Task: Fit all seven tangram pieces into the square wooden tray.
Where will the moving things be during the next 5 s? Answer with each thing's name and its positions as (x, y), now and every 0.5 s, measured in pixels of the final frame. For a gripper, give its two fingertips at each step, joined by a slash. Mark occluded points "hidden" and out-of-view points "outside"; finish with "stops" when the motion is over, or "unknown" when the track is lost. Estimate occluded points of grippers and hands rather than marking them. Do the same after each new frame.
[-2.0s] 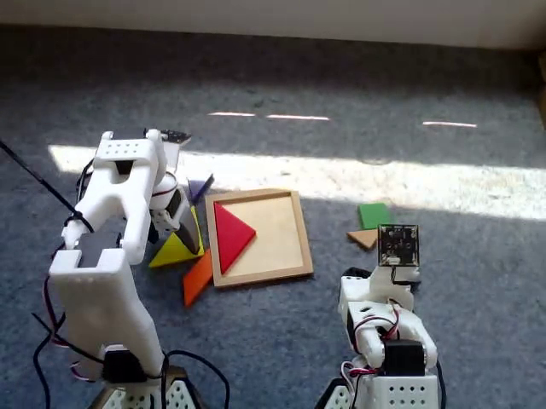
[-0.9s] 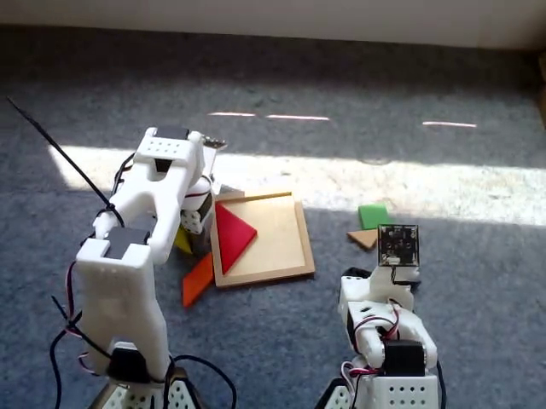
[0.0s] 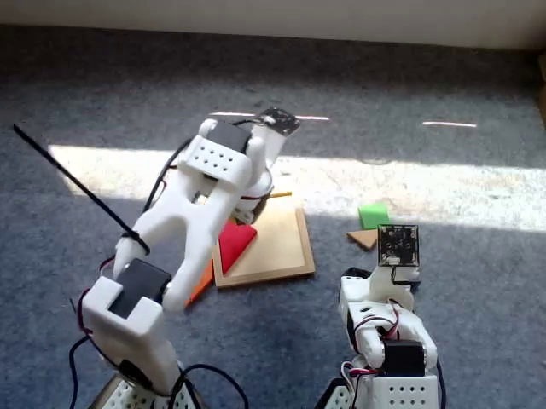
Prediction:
large yellow triangle: (235, 200) (264, 209) (266, 211) (253, 203) (256, 204) (261, 208) (265, 213) (264, 213) (257, 207) stops
left gripper: (234, 210)/(253, 222) (262, 216)/(284, 229) (261, 216)/(284, 228) (235, 194)/(255, 201) (238, 189)/(254, 194) (246, 199)/(260, 204) (254, 209)/(265, 214) (263, 233)/(273, 238) (256, 223)/(266, 228) (239, 202)/(250, 207) (216, 236)/(227, 241)

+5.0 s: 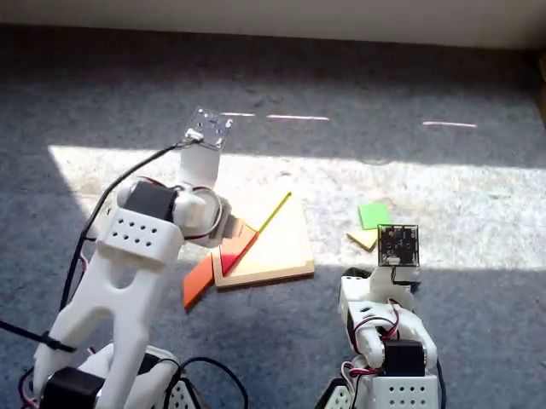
orange parallelogram: (198, 279) (198, 279) (198, 279) (198, 279) (195, 265) (219, 256) (249, 257) (264, 260) (268, 261) (265, 260) (260, 259)
left gripper: (216, 236)/(227, 241) (202, 259)/(220, 267) (188, 281)/(213, 293) (183, 287)/(206, 299) (179, 274)/(200, 284) (202, 267)/(219, 278) (236, 259)/(249, 274) (250, 252)/(262, 268) (253, 252)/(264, 265) (248, 255)/(258, 265) (238, 259)/(248, 268)

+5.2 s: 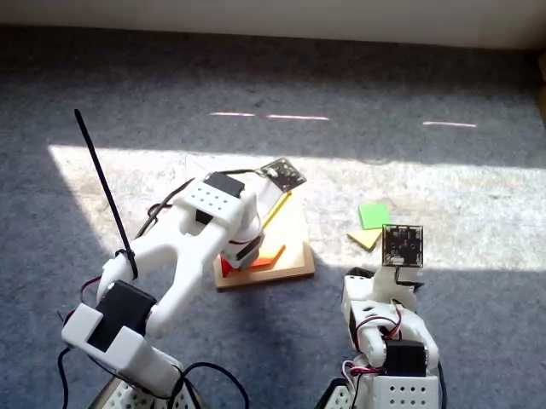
orange parallelogram: (258, 258) (257, 258) (257, 258) (258, 258) (258, 259) (258, 260) (255, 264) (252, 268) stops
left gripper: (235, 261)/(244, 269) (229, 250)/(239, 256) (237, 250)/(247, 256) (245, 264)/(255, 272) (240, 265)/(250, 271) (245, 261)/(255, 266) (242, 266)/(251, 271) (235, 273)/(245, 279) (211, 265)/(220, 272) (164, 285)/(174, 289) (145, 297)/(156, 299)

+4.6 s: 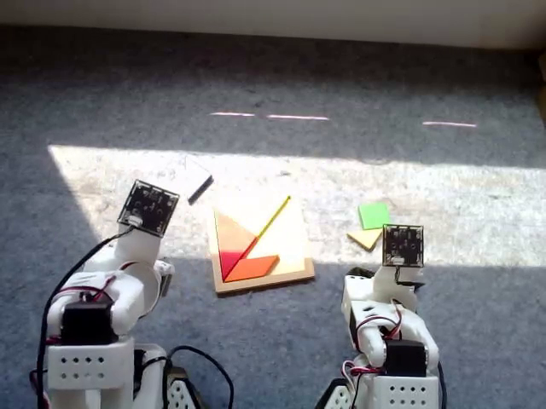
left gripper: (154, 291)/(164, 294) (143, 298)/(154, 301) stops
right gripper: (377, 305)/(387, 305) (377, 305)/(387, 305) (379, 283)/(390, 283) (381, 262)/(392, 262) (368, 249)/(388, 246) (345, 243)/(379, 235) (343, 244)/(380, 233) (352, 246)/(385, 232) (357, 247)/(384, 230) (357, 254)/(383, 236) (357, 254)/(385, 237)

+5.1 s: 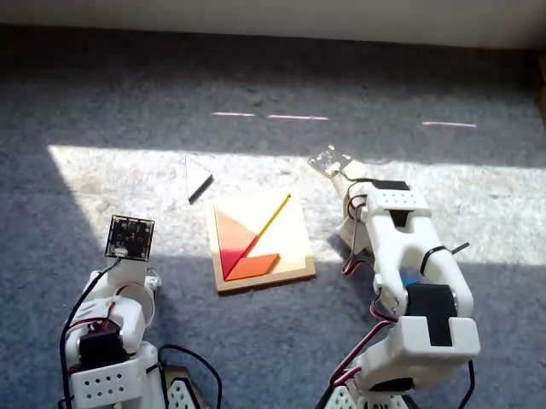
small tan triangle: (370, 243) (371, 243) (372, 243) hidden hidden hidden hidden hidden hidden (283, 227) (276, 234)
right gripper: (357, 253)/(386, 237) (358, 246)/(389, 234) (361, 246)/(392, 233) (365, 254)/(391, 236) (372, 251)/(392, 236) (375, 247)/(392, 235) (365, 244)/(382, 232) (339, 240)/(357, 229) (310, 234)/(329, 225) (281, 229)/(301, 221) (276, 226)/(297, 219)

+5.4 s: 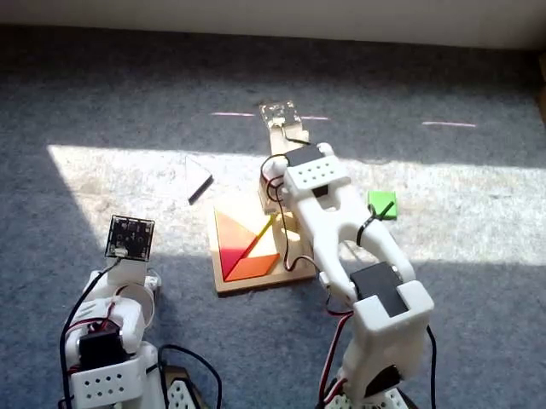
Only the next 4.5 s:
right gripper: (278, 223)/(299, 216) (280, 224)/(300, 218) (280, 228)/(298, 222) (272, 240)/(286, 235) (280, 233)/(293, 228) (282, 231)/(295, 226) (283, 228)/(296, 222) (282, 221)/(295, 216) (287, 224)/(300, 218) (287, 225)/(300, 220)

